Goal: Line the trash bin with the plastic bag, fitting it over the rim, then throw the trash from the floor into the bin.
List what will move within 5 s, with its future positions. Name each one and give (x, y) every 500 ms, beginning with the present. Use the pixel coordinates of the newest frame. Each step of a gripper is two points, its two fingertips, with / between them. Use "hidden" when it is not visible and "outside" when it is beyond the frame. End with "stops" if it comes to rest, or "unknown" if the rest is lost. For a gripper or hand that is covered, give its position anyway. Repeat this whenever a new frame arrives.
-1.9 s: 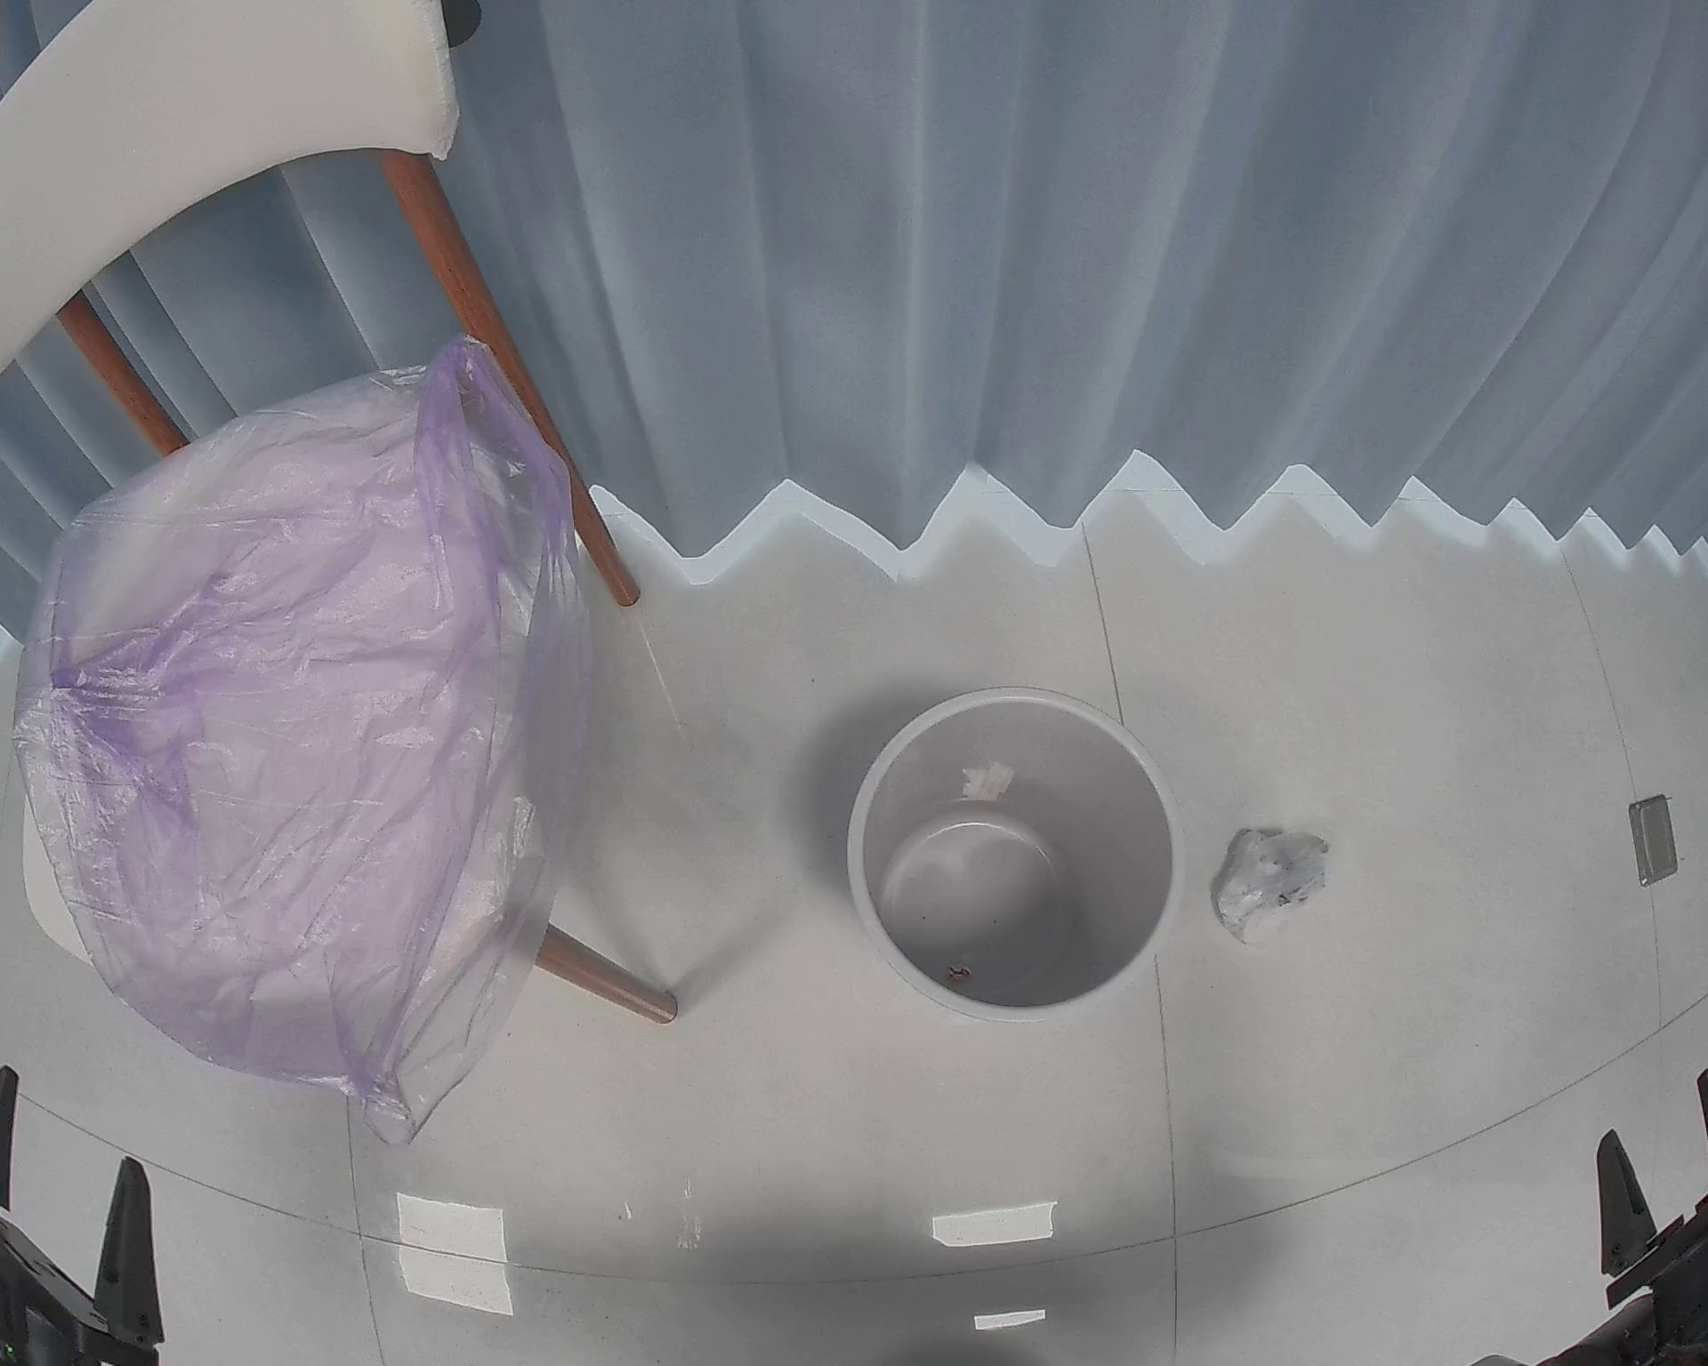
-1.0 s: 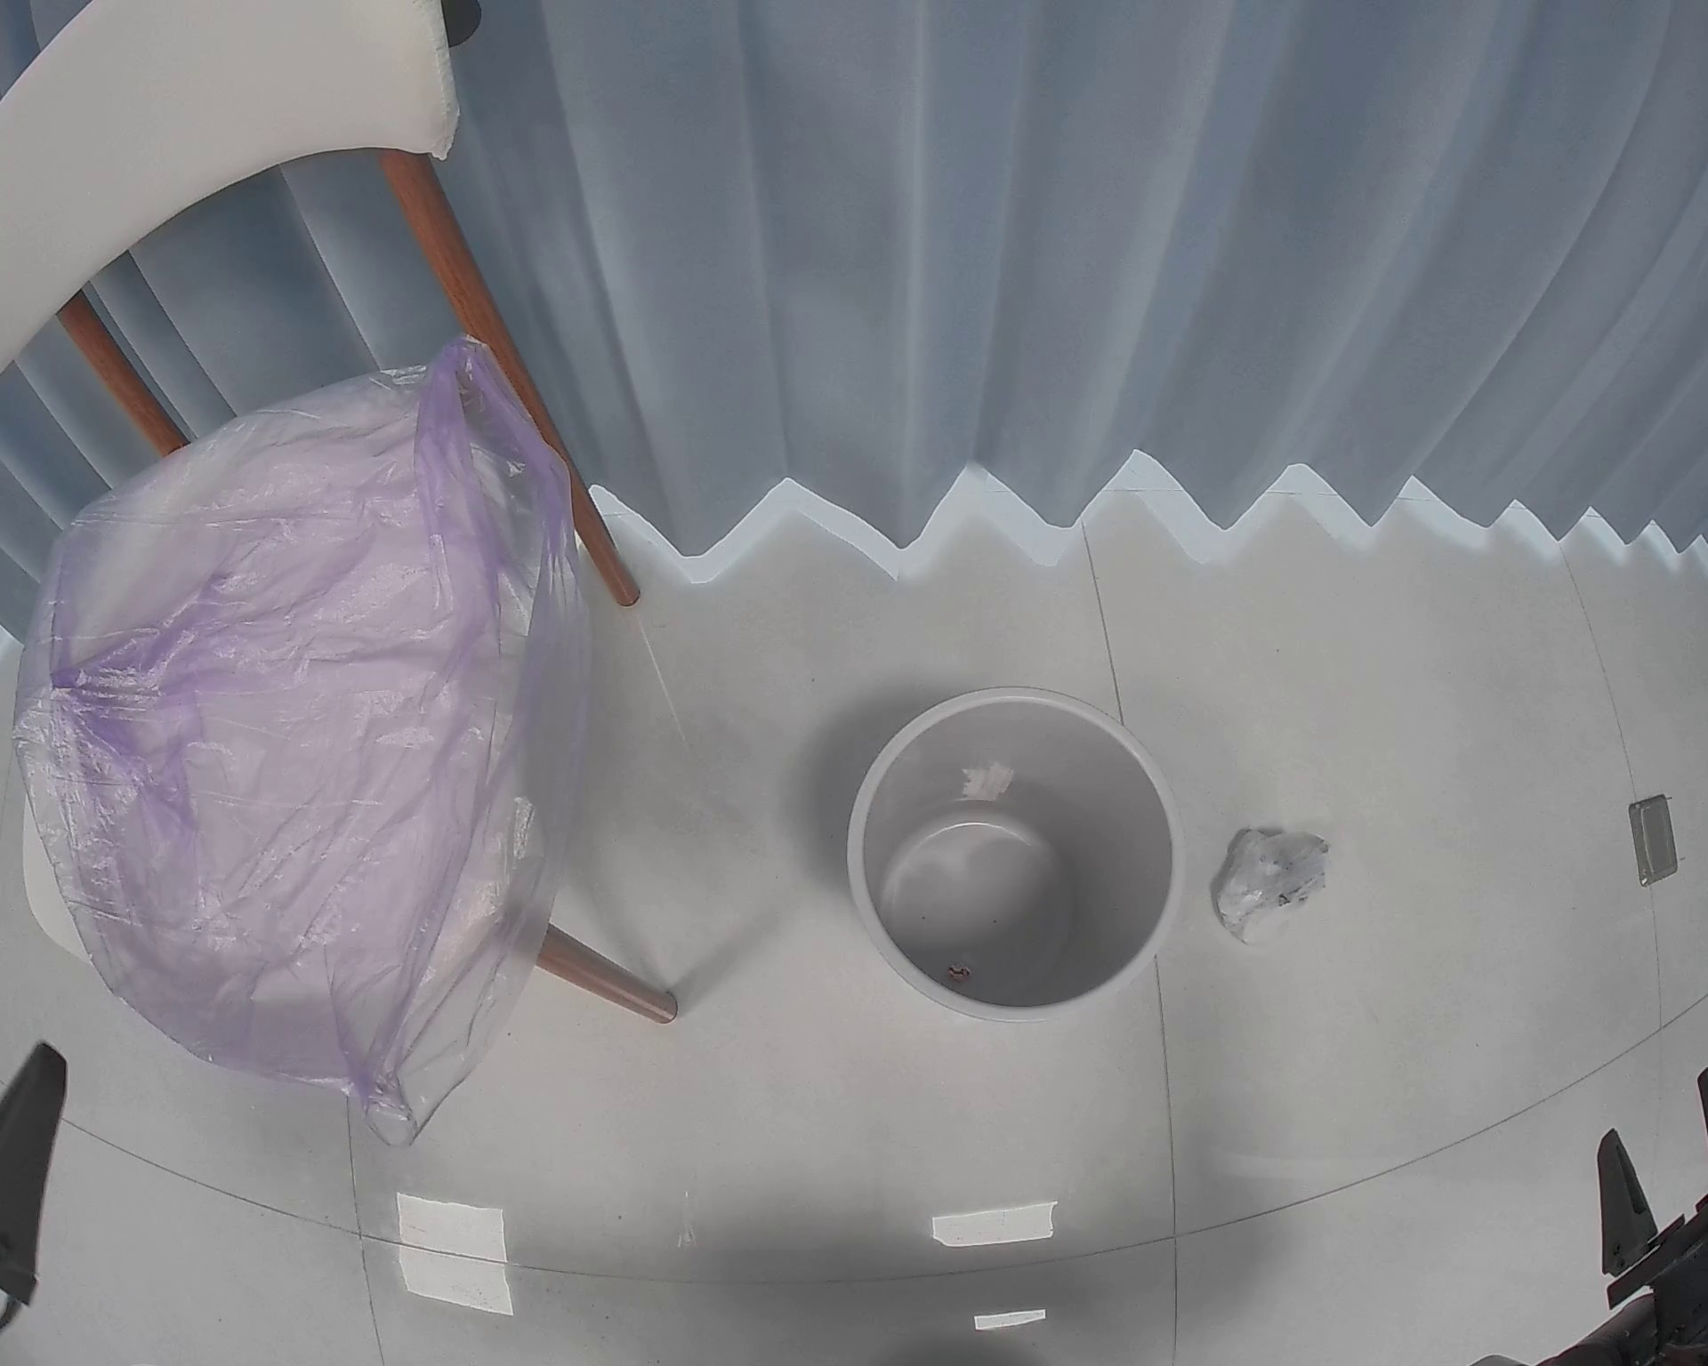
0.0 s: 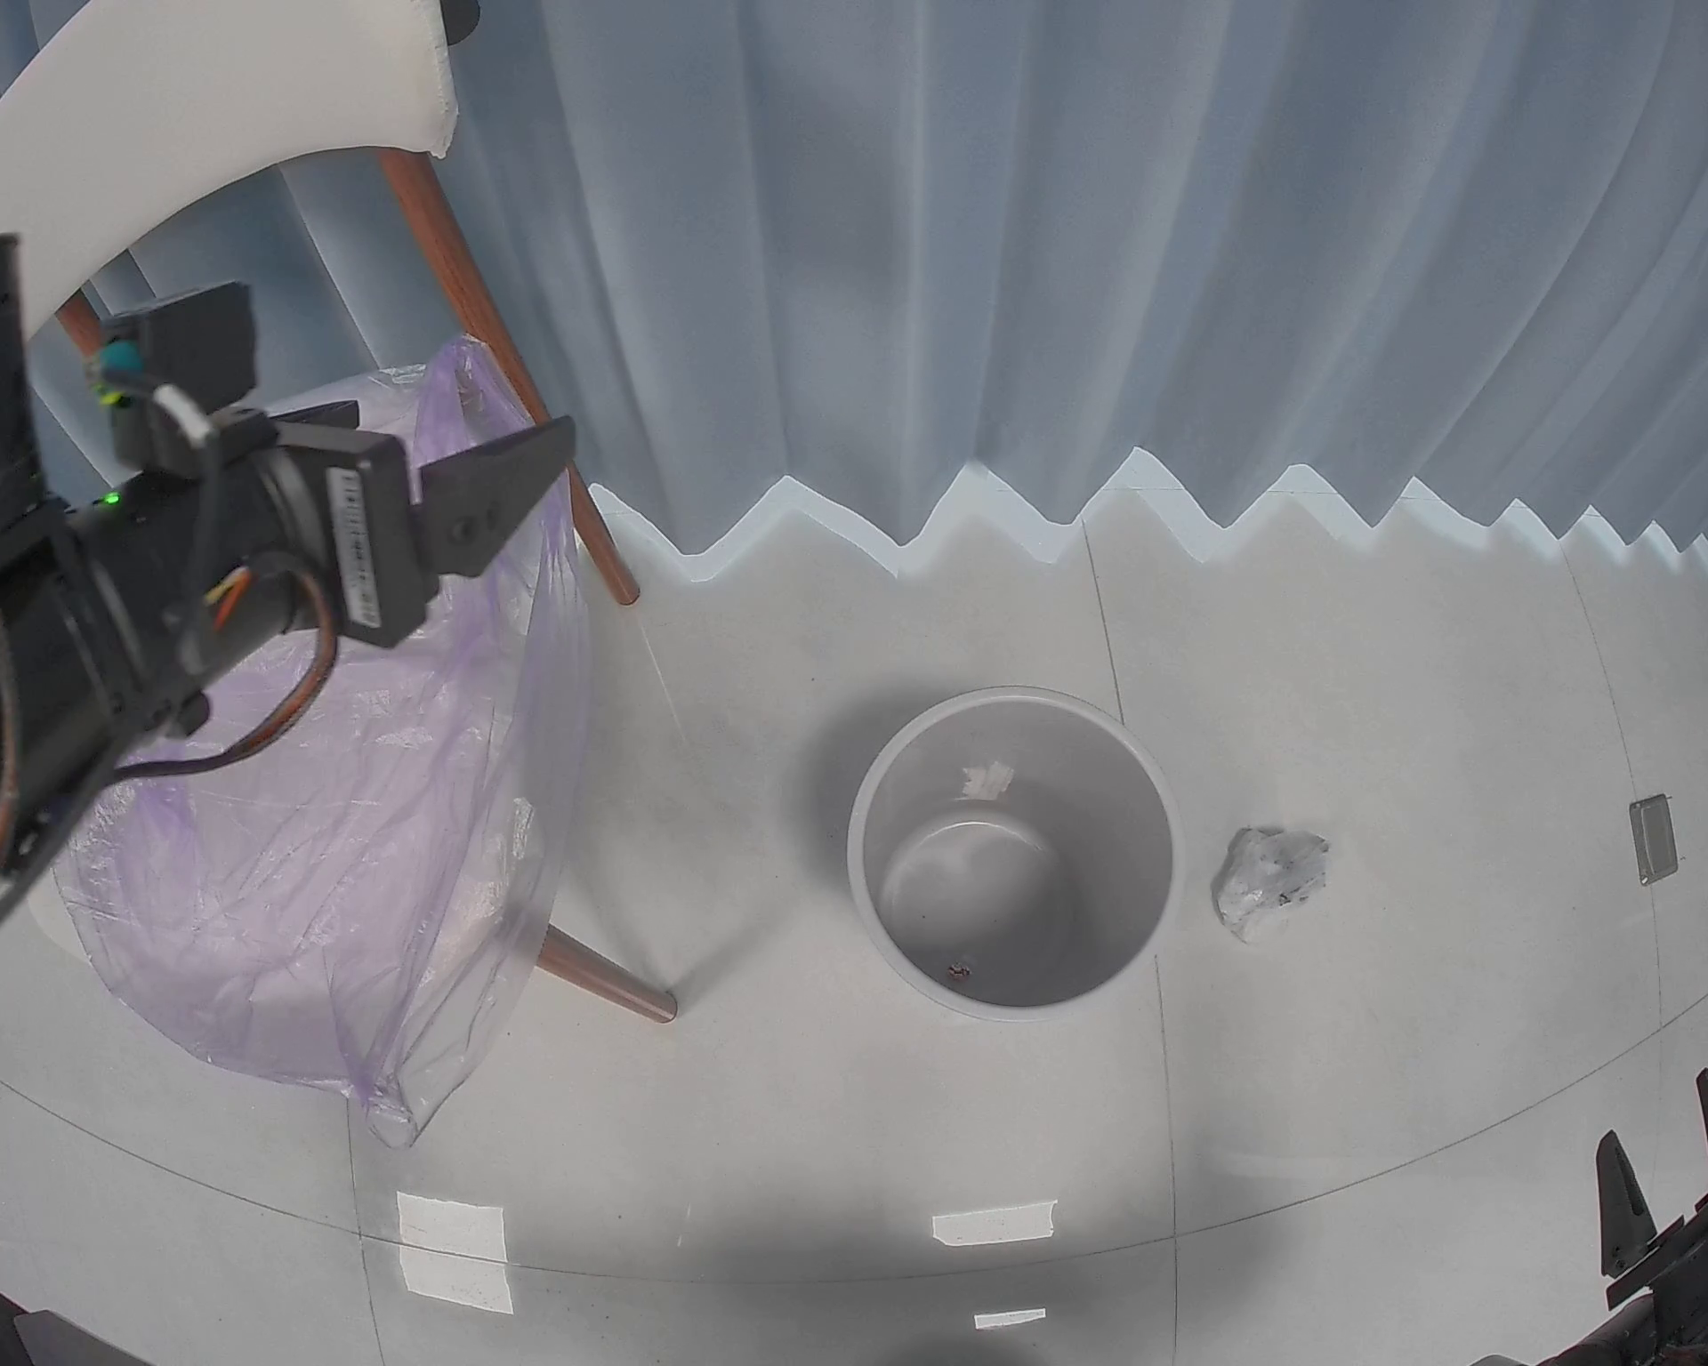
purple plastic bag: (309, 731) (309, 731) (309, 731) (308, 731) (304, 733) (318, 741) (346, 753) (438, 731) (863, 751) (1027, 839) (1024, 817)
robot's left gripper: (357, 412)/(561, 435) (440, 491)/(616, 602) (436, 485)/(587, 604) (448, 528)/(592, 649) (444, 568)/(557, 661) (482, 581)/(489, 585) (414, 626)/(424, 628) (511, 492)/(516, 479) (1064, 937)/(1087, 940) (1265, 948)/(1287, 950) (1127, 764)/(1140, 764)

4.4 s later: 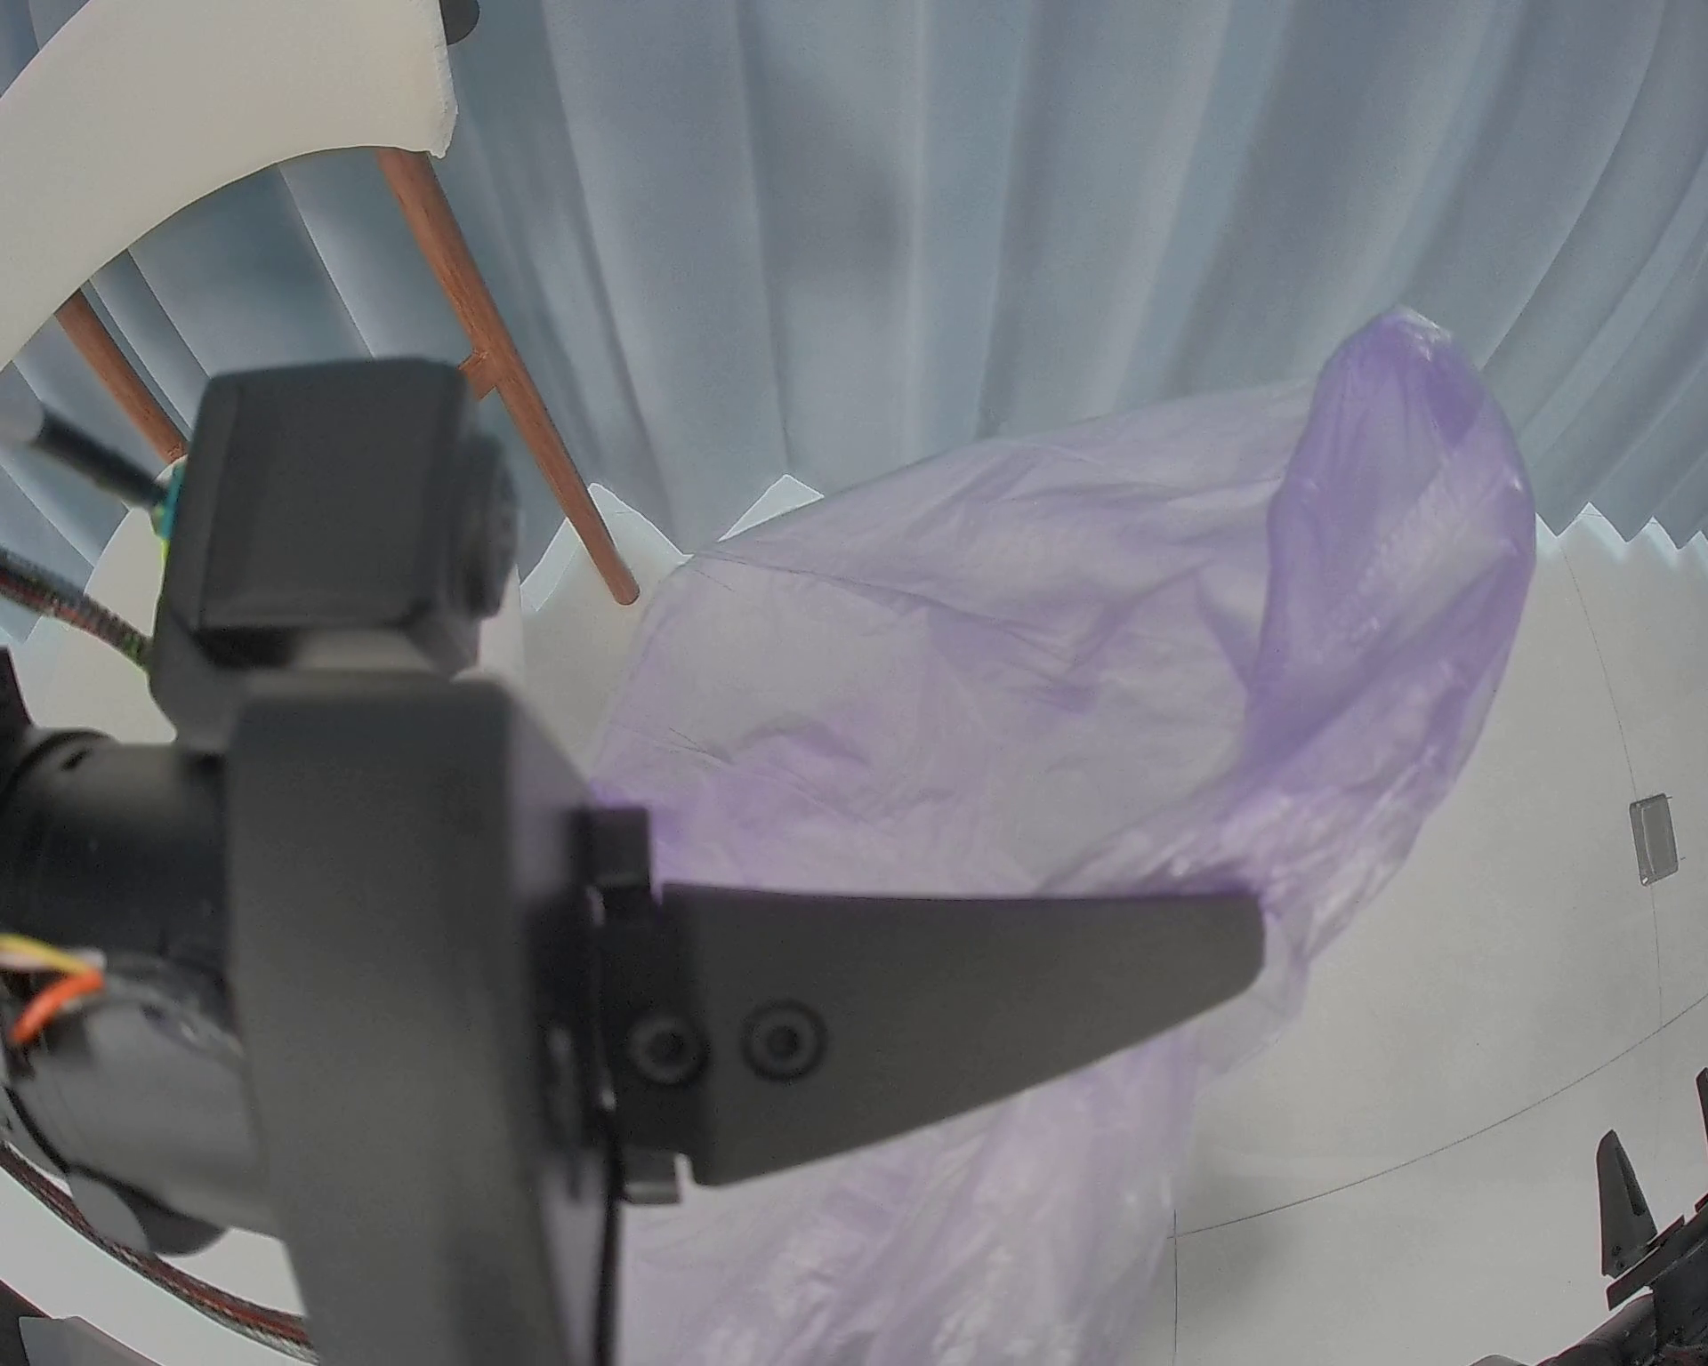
purple plastic bag: (1028, 843) (1025, 822) (1022, 800) (1020, 779) (1046, 863) (1046, 870) (1041, 859) (1042, 859) (1043, 858) (1037, 859) (1022, 864)
robot's left gripper: (1240, 939)/(1262, 940) (1122, 823)/(1136, 825) (1119, 613)/(1128, 613) (1134, 548)/(1141, 548) (1089, 921)/(1095, 925) (1072, 862)/(1078, 866) (1074, 843)/(1081, 847) (1077, 840)/(1084, 844) (1083, 830)/(1090, 834) (1085, 825)/(1092, 829) (1076, 808)/(1083, 811)
robot's right gripper: (1611, 1139)/(1700, 1083) (1611, 1139)/(1701, 1083) (1610, 1140)/(1701, 1083) (1608, 1142)/(1700, 1083) (1609, 1142)/(1699, 1083) (1625, 1125)/outside (1636, 938)/(1695, 929) (1458, 778)/(1515, 798) (1275, 735)/(1280, 736) (1162, 609)/(1167, 607) (1068, 664)/(1072, 660)

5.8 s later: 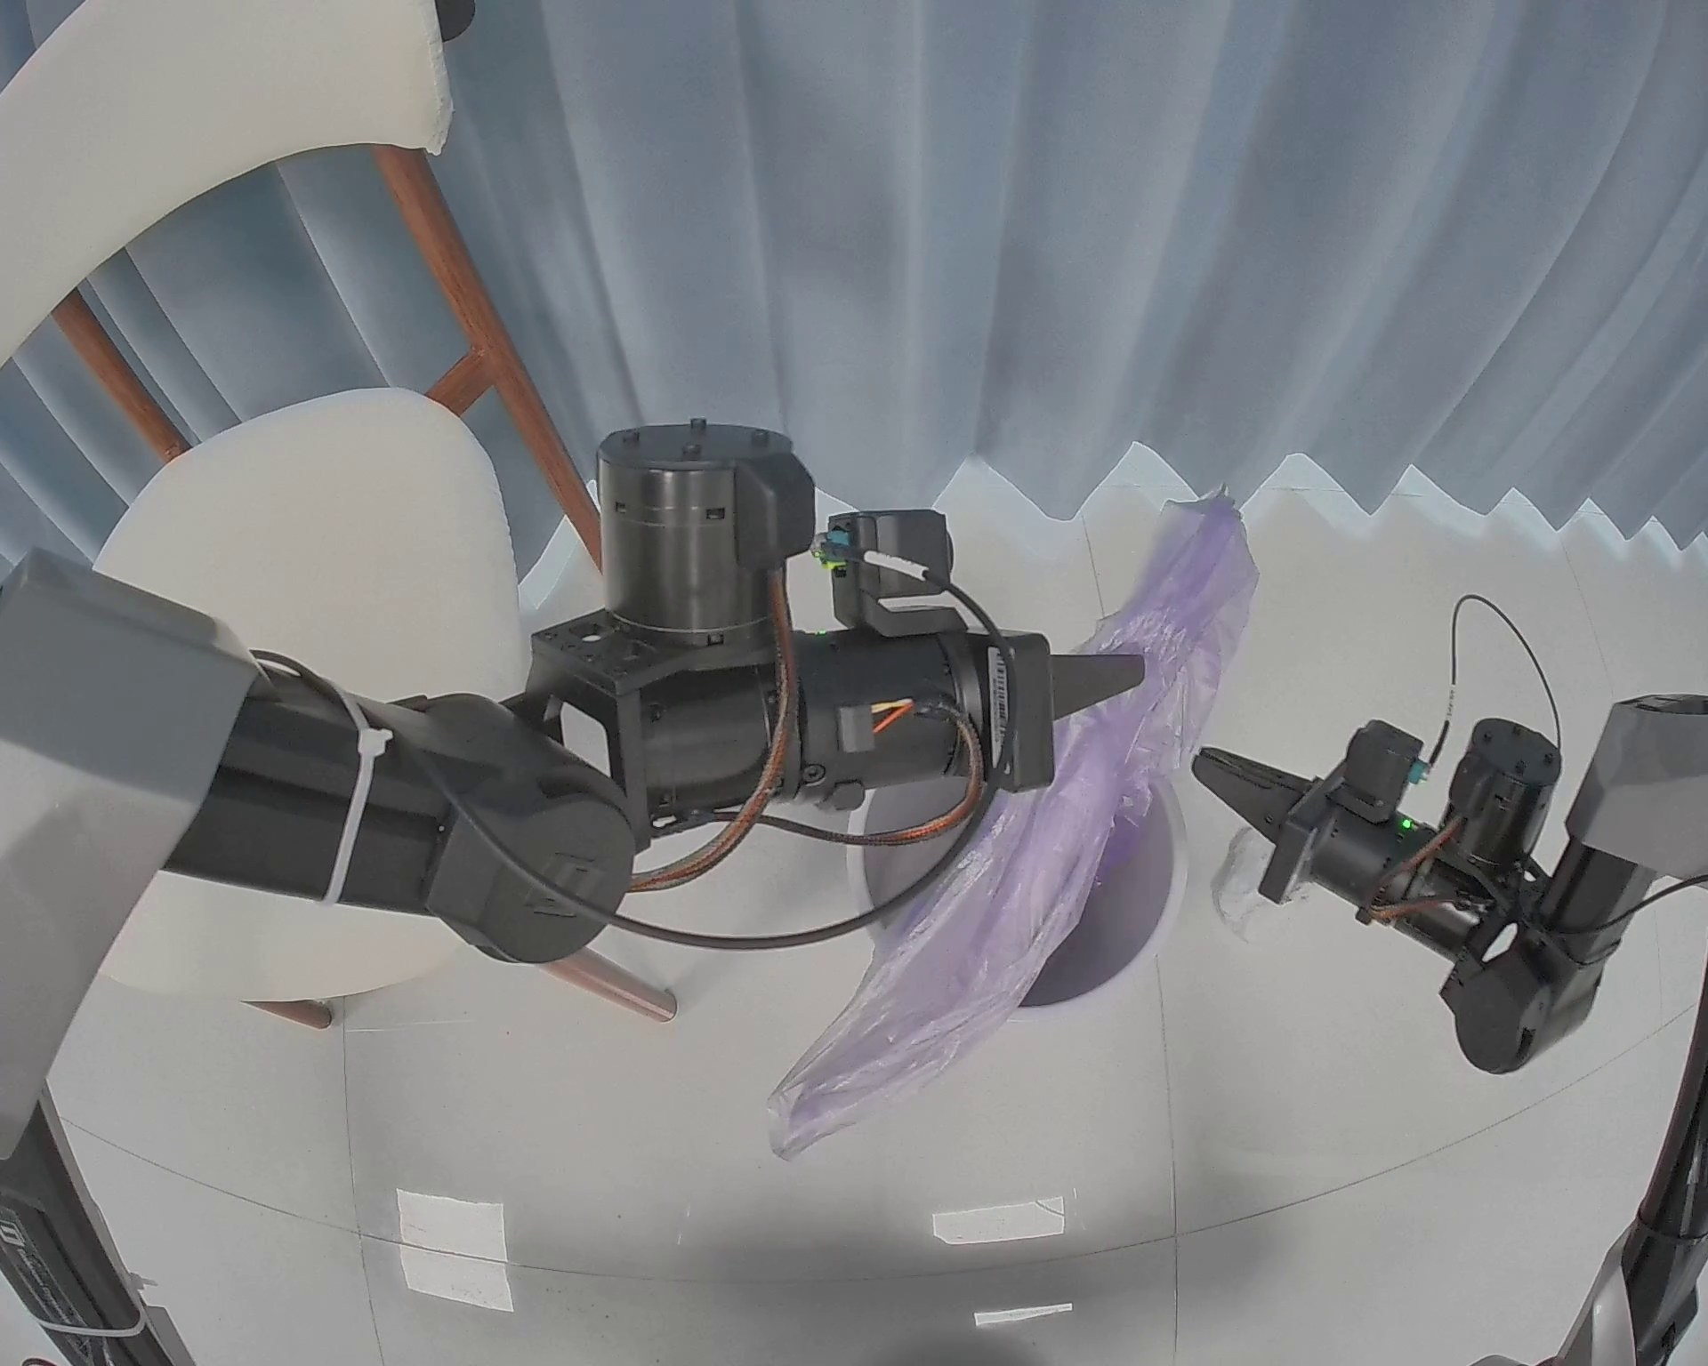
purple plastic bag: (1030, 840) (1062, 814) (1072, 794) (1082, 775) (1059, 796) (1053, 831) (1071, 859) stops
robot's left gripper: (1127, 664)/(1134, 665) (1150, 600)/(1158, 600) (1151, 608)/(1158, 608) (1135, 621)/(1142, 621) (1113, 660)/(1120, 661) (1049, 841)/(1056, 846) (1100, 898)/(1106, 903) (1099, 903)/(1105, 908) (1095, 896)/(1101, 901) (1086, 885)/(1092, 889) (1075, 875)/(1082, 879)
robot's right gripper: (1201, 774)/(1205, 771) (1191, 1066)/(1195, 1061) (934, 1157)/(938, 1151) (1035, 899)/(1040, 896) (1053, 1018)/(1059, 1014) (1262, 883)/(1274, 883) (1235, 765)/(1321, 819) (1280, 685)/(1368, 754) (1261, 734)/(1357, 787) (1238, 771)/(1339, 815) (1251, 858)/(1356, 885)

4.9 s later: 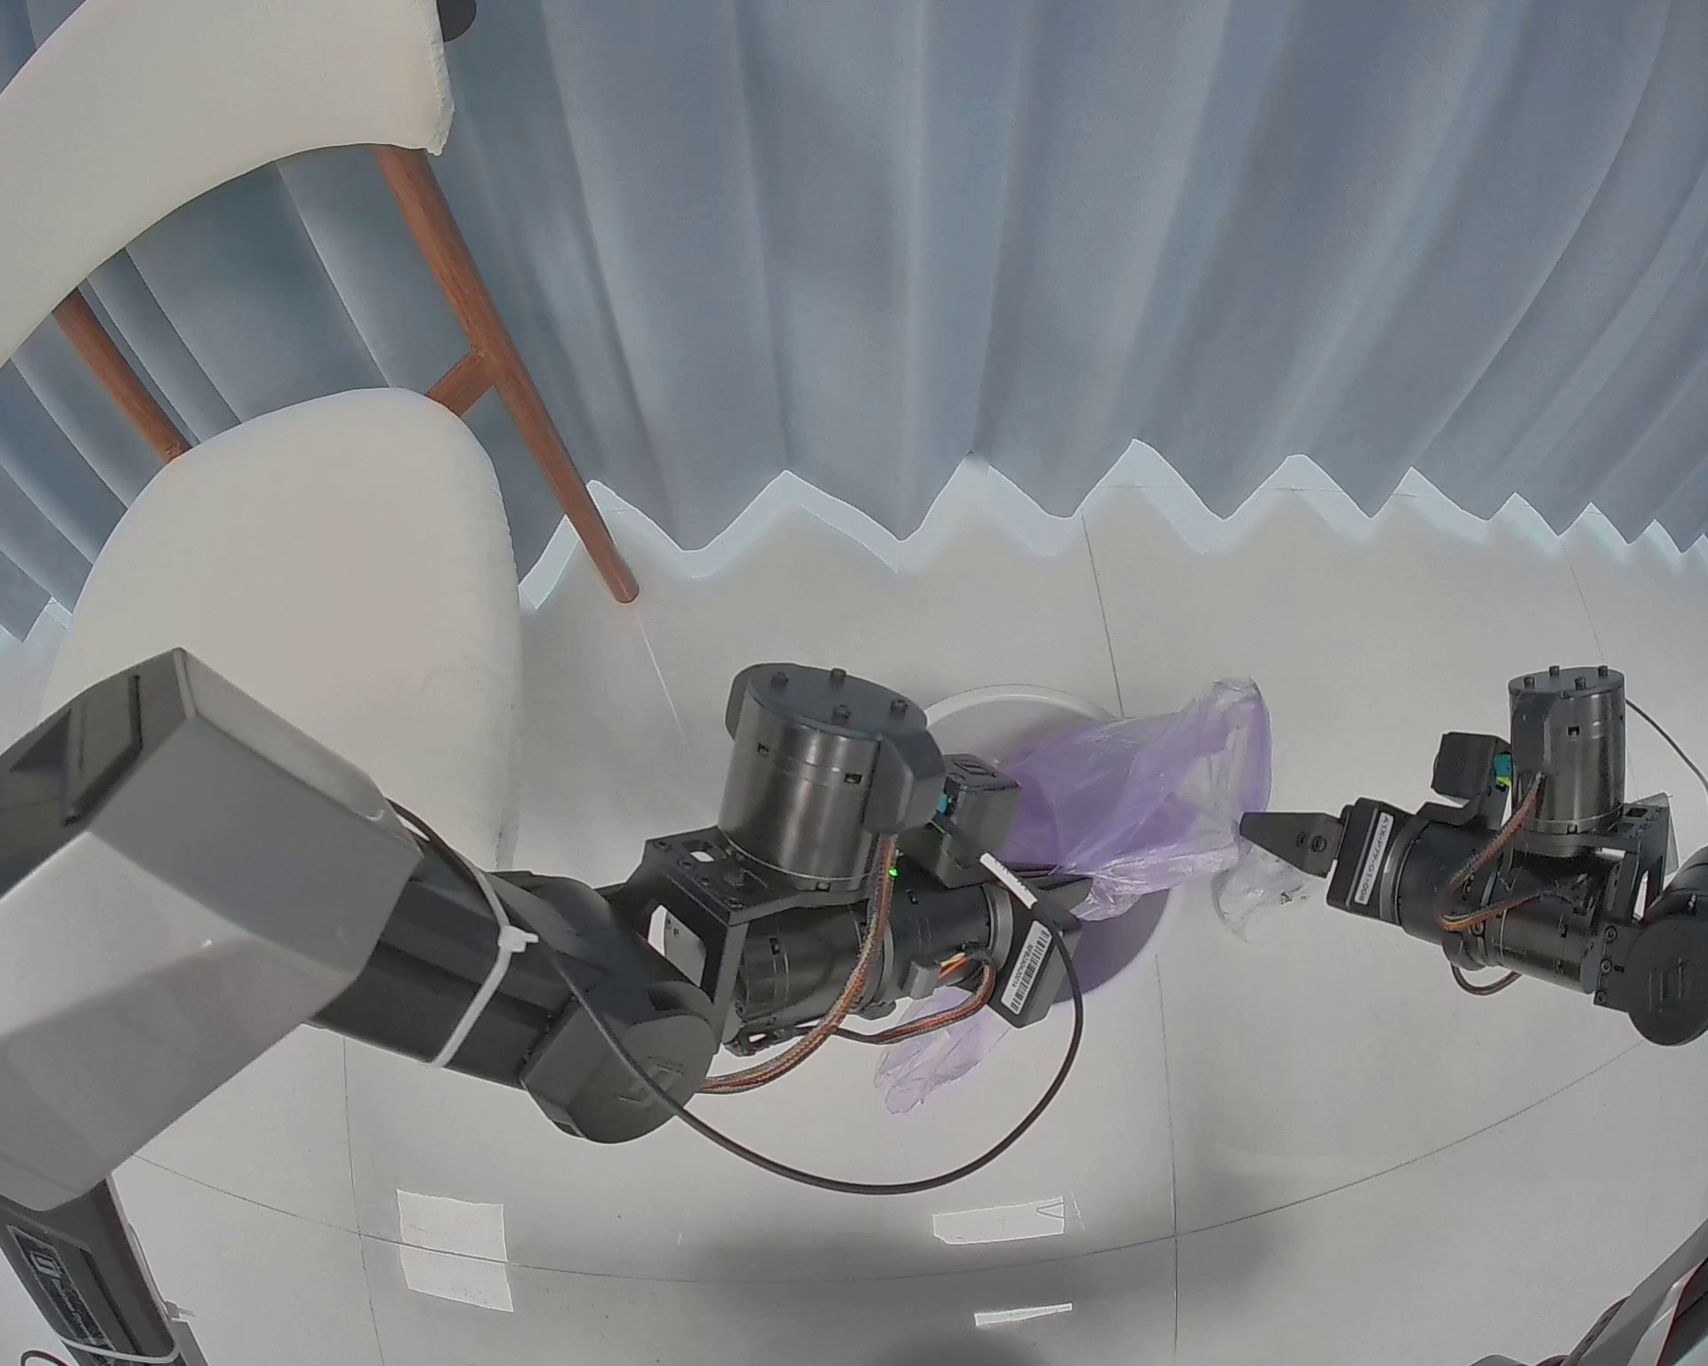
robot's left gripper: (1075, 876)/(1082, 880) (1083, 875)/(1090, 880) (1082, 872)/(1089, 876) (1058, 857)/(1064, 861) (1036, 847)/(1045, 851) (885, 900)/(1038, 967) (756, 846)/(899, 896) (788, 931)/(910, 996) (796, 919)/(917, 977) (858, 919)/(913, 941) (888, 813)/(894, 812)
robot's right gripper: (1250, 831)/(1354, 863) (1236, 838)/(1341, 867) (1203, 807)/(1311, 840) (1145, 800)/(1257, 836) (1168, 819)/(1174, 821) (1181, 820)/(1187, 822) (1187, 836)/(1193, 837) (1197, 827)/(1203, 829) (1197, 827)/(1203, 829) (1203, 802)/(1209, 804) (1198, 777)/(1204, 777)

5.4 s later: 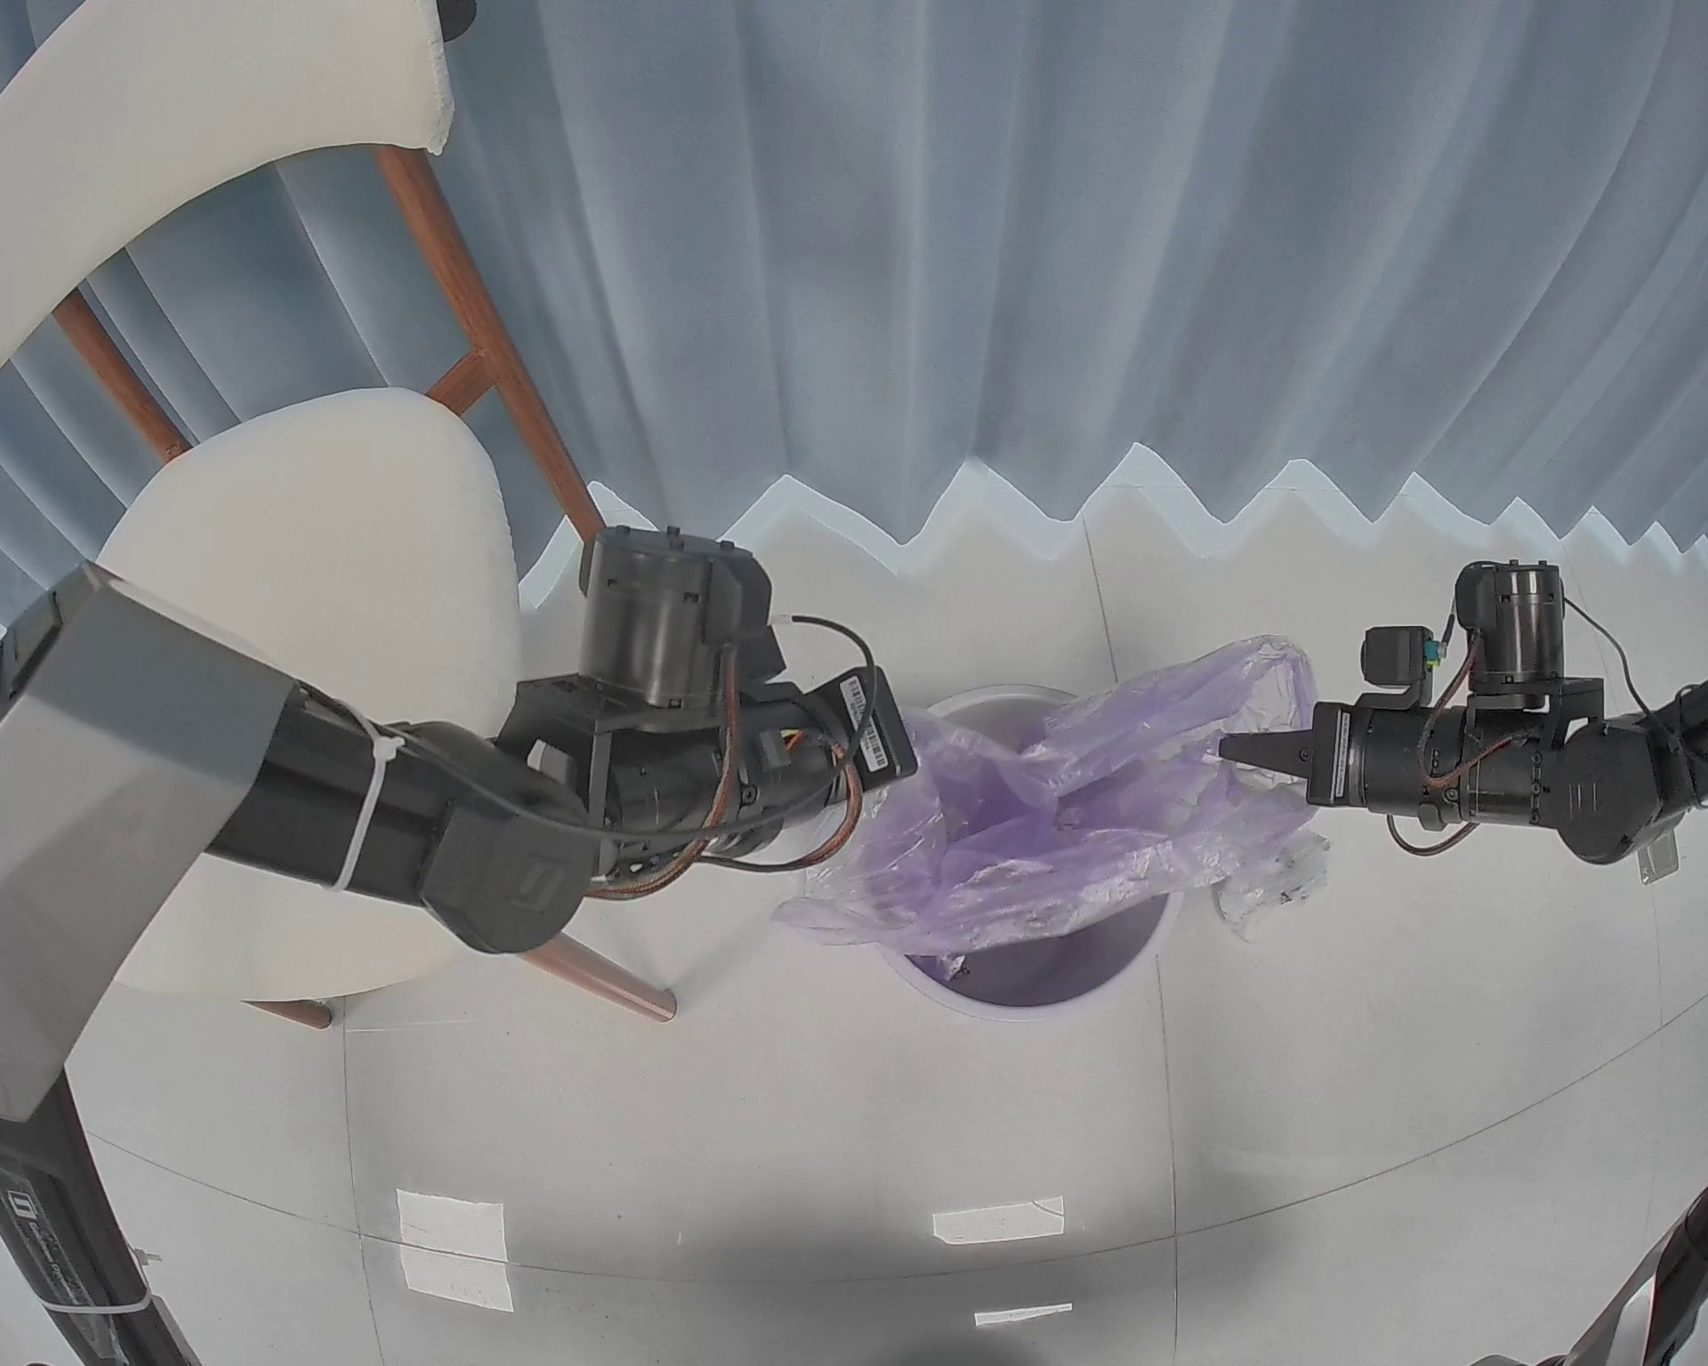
purple plastic bag: (1062, 808) (1041, 763) (1038, 760) (1033, 763) (1033, 764) (1043, 789) stops
robot's left gripper: (906, 737)/(912, 734) (884, 698)/(891, 695) (823, 748)/(829, 746) (816, 773)/(821, 770) (820, 726)/(826, 723) (781, 763)/(902, 703) (742, 874)/(885, 794) (846, 810)/(1006, 767) (880, 713)/(1011, 783) (986, 792)/(1008, 806) (1029, 886)/(1034, 891)
robot's right gripper: (1227, 755)/(1231, 755) (1219, 707)/(1223, 708) (1210, 722)/(1214, 723) (1199, 727)/(1203, 727) (1195, 798)/(1267, 811) (1235, 801)/(1311, 814) (1227, 779)/(1303, 793) (1225, 762)/(1302, 774) (1215, 749)/(1294, 759) (1198, 728)/(1276, 735) (1149, 695)/(1192, 696)

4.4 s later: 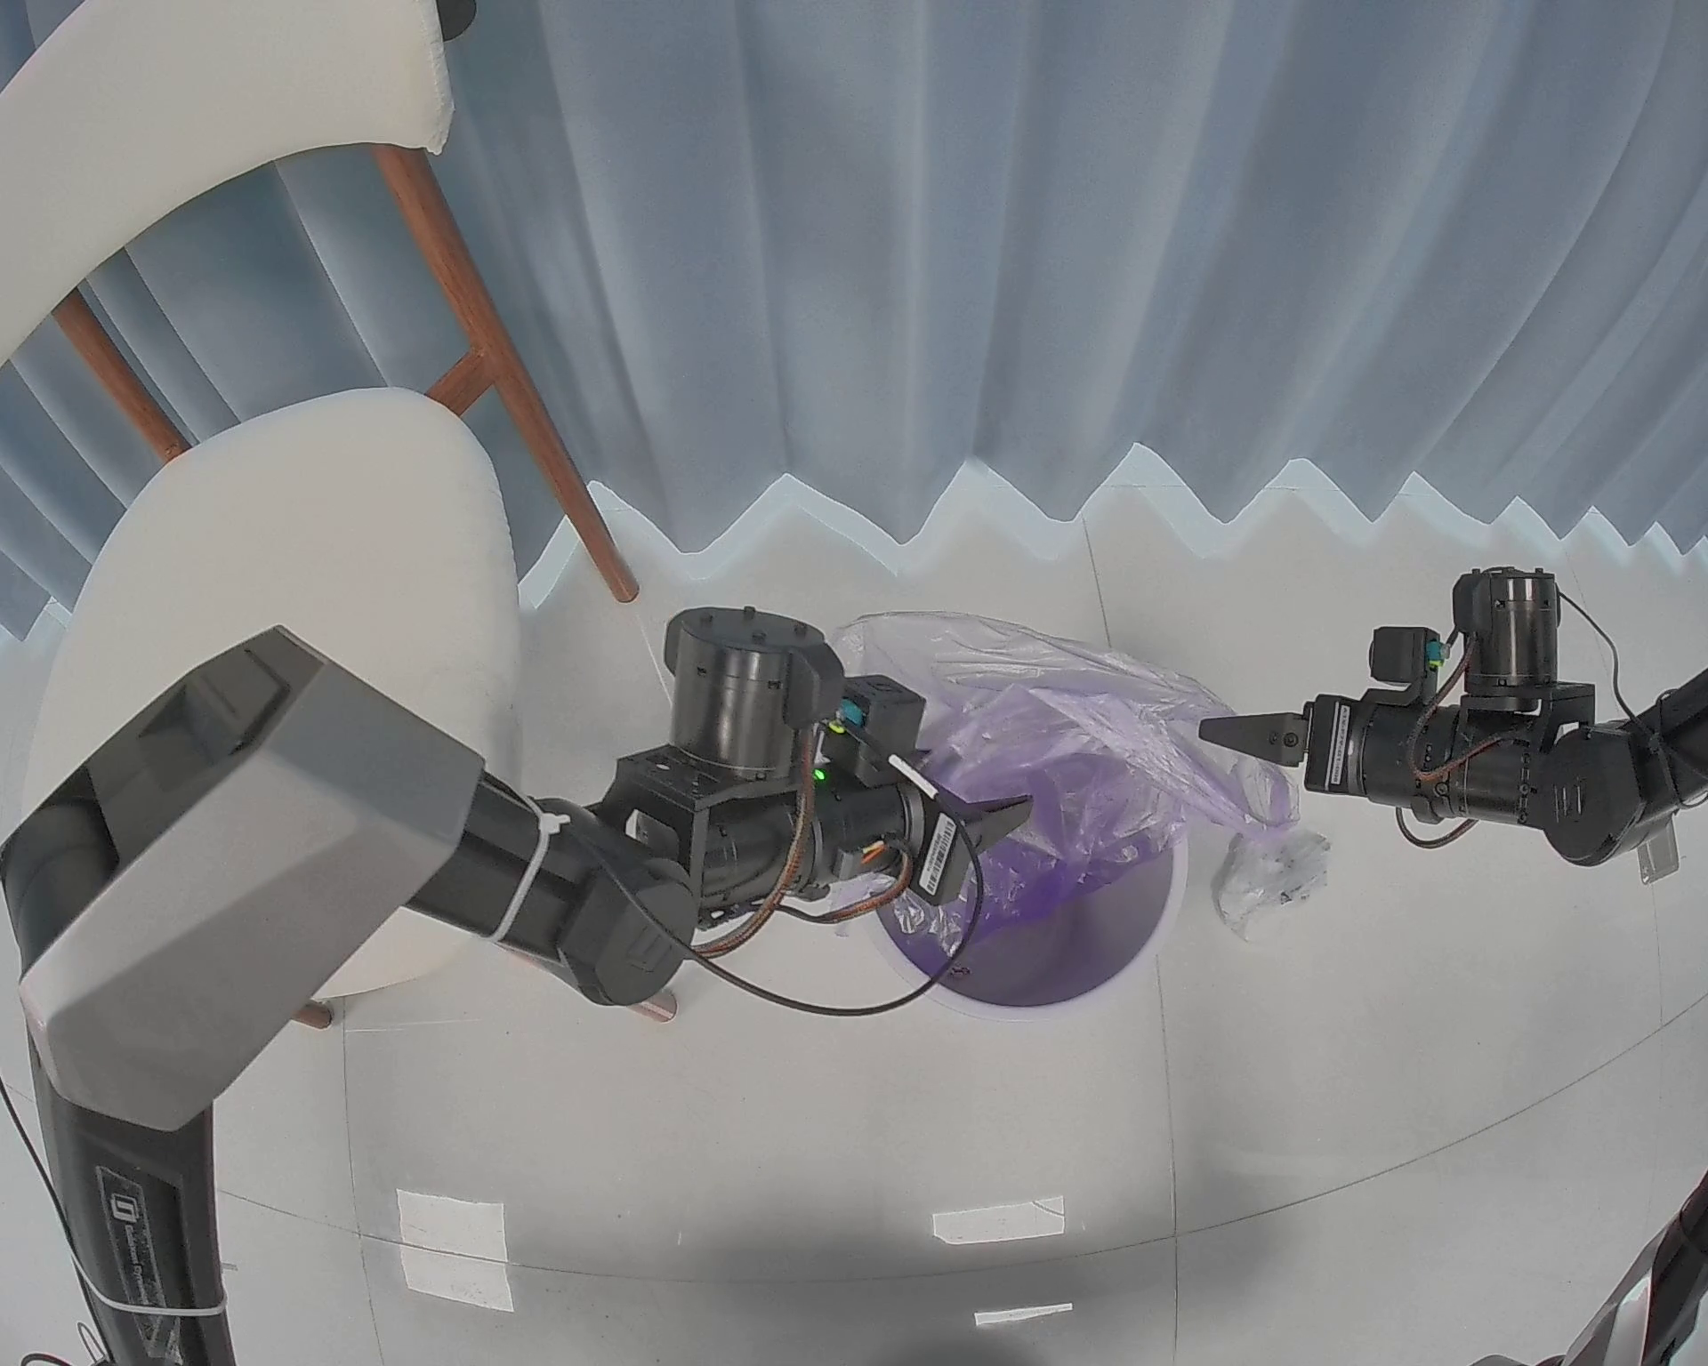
purple plastic bag: (1041, 782) (1038, 792) (1043, 803) (1049, 827) (1054, 844) (1054, 838) (1051, 829) (1038, 814) (1026, 821) (1023, 833) (1022, 835)
robot's left gripper: (955, 761)/(1020, 801) (1026, 866)/(1032, 871) (1033, 982)/(1037, 988) (1048, 1089)/(1051, 1095) (1039, 1090)/(1041, 1096) (1056, 1091)/(1059, 1097) (1072, 1075)/(1075, 1081) (1081, 992)/(1088, 1000) (1015, 915)/(1135, 1021) (832, 747)/(975, 796) (804, 741)/(936, 791)
robot's right gripper: (1208, 735)/(1287, 745) (1143, 704)/(1211, 705) (1161, 672)/(1166, 672) (1147, 621)/(1152, 622) (1120, 607)/(1190, 622) (1158, 757)/(1247, 782) (1168, 819)/(1188, 824) (1196, 840)/(1202, 841) (1208, 869)/(1214, 870) (1212, 888)/(1218, 889) (1213, 890)/(1218, 891)

